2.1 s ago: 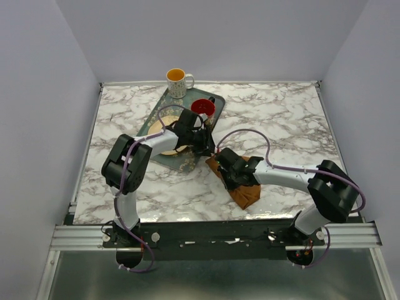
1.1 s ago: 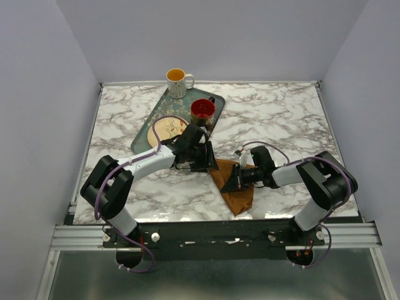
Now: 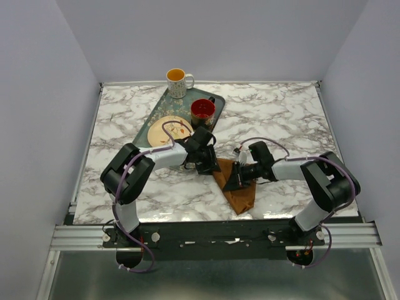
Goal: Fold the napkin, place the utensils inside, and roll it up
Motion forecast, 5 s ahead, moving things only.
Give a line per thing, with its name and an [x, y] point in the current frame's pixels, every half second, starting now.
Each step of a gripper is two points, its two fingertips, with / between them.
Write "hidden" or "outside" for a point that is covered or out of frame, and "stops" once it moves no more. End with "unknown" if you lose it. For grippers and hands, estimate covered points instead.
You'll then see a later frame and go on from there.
robot's left gripper: [212, 173]/[219, 170] [215, 173]/[221, 171] [215, 173]/[221, 171] [216, 173]/[221, 171] [216, 172]/[221, 171] [215, 172]/[222, 170] [204, 164]/[216, 160] [201, 165]/[214, 163] [206, 174]/[219, 171] [211, 174]/[219, 172] [213, 173]/[217, 172]
robot's right gripper: [224, 189]/[225, 189] [228, 183]/[235, 182] [225, 190]/[233, 186] [225, 188]/[231, 184] [224, 191]/[232, 186] [228, 189]/[230, 188] [230, 190]/[232, 190] [225, 190]/[226, 189] [222, 191]/[223, 191] [222, 190]/[222, 190] [224, 182]/[230, 181]

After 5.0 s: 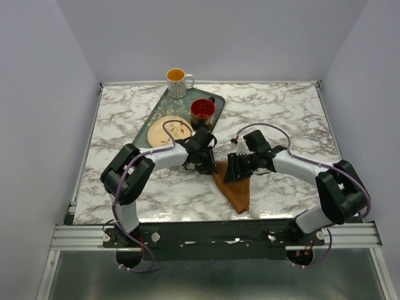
robot's left gripper: [213, 173]/[217, 172] [214, 173]/[218, 172] [214, 173]/[219, 172] [214, 173]/[219, 171] [208, 169]/[220, 166] [206, 163]/[219, 161] [218, 166]/[221, 166] [213, 163]/[216, 162] stops
robot's right gripper: [224, 182]/[230, 181] [219, 190]/[228, 185] [221, 188]/[228, 185] [222, 189]/[226, 187] [224, 187]/[224, 187] [224, 186]/[224, 186] [223, 187]/[223, 187] [223, 186]/[223, 186] [224, 183]/[235, 182] [220, 181]/[233, 175] [220, 181]/[228, 175]

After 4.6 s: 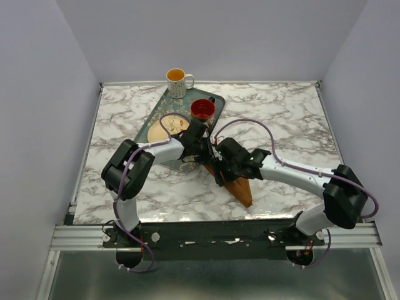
robot's left gripper: [214, 162]/[216, 161] [214, 162]/[216, 161] [214, 162]/[216, 162] [214, 162]/[216, 161] [214, 162]/[216, 161] [214, 162]/[216, 162] [209, 160]/[216, 157] [203, 144]/[214, 140] [210, 164]/[219, 162] [217, 168]/[224, 167] [218, 167]/[225, 165]
robot's right gripper: [218, 180]/[230, 173] [219, 181]/[228, 175] [219, 183]/[228, 176] [220, 186]/[229, 178] [220, 187]/[233, 176] [222, 186]/[232, 178] [223, 182]/[228, 179] [227, 181]/[229, 180] [222, 183]/[224, 183] [221, 184]/[225, 184] [226, 185]/[236, 183]

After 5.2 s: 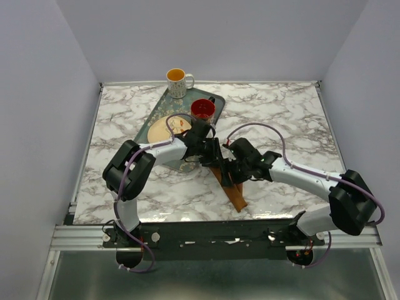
brown cloth napkin: [229, 185] [229, 184] [229, 184] [229, 184] [228, 183] [226, 180] stops
robot's left gripper: [218, 166]/[225, 164] [217, 163]/[223, 161] [217, 163]/[224, 160] [217, 162]/[224, 160] [215, 162]/[223, 159] [208, 158]/[218, 154] [207, 151]/[215, 148] [202, 137]/[210, 134] [195, 142]/[204, 138] stops
robot's right gripper: [223, 183]/[235, 179] [222, 179]/[230, 175] [221, 178]/[226, 176] [221, 184]/[229, 179] [220, 183]/[231, 176] [216, 176]/[224, 171] [220, 180]/[233, 174] [225, 185]/[234, 179] [221, 181]/[233, 174] [220, 184]/[231, 177] [218, 185]/[231, 177]

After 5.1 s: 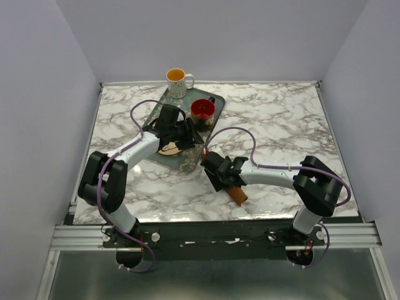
robot's left gripper: [195, 145]/[203, 141] [195, 147]/[203, 143] [202, 160]/[211, 157] [211, 166]/[219, 164] [212, 168]/[219, 166] [211, 166]/[219, 163] [191, 152]/[198, 148] [183, 153]/[190, 149] [183, 154]/[190, 149] [182, 154]/[192, 147] [185, 164]/[196, 157]
robot's right gripper: [219, 184]/[230, 178] [224, 180]/[228, 178] [224, 180]/[225, 179] [223, 184]/[224, 184] [224, 183]/[228, 184] [222, 179]/[232, 177] [213, 184]/[219, 179] [213, 185]/[224, 177] [214, 187]/[224, 180] [216, 190]/[227, 182] [223, 184]/[227, 182]

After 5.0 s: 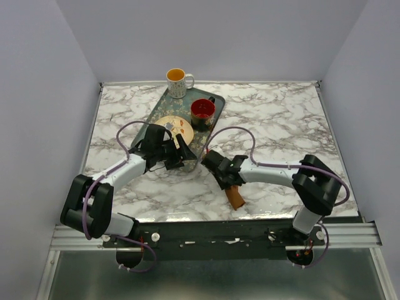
robot's left gripper: [185, 164]/[196, 157] [207, 173]/[219, 169] [211, 166]/[221, 162] [214, 165]/[215, 165] [214, 166]/[215, 165] [214, 166]/[215, 166] [214, 166]/[215, 166] [209, 166]/[220, 162] [199, 148]/[212, 144] [216, 164]/[224, 162] [213, 166]/[223, 163]
robot's right gripper: [223, 184]/[227, 182] [220, 181]/[221, 181] [220, 185]/[221, 185] [219, 184]/[224, 183] [215, 185]/[228, 178] [219, 182]/[228, 177] [218, 188]/[229, 181] [222, 184]/[224, 183] [220, 182]/[223, 181] [221, 182]/[224, 182] [224, 182]/[225, 182]

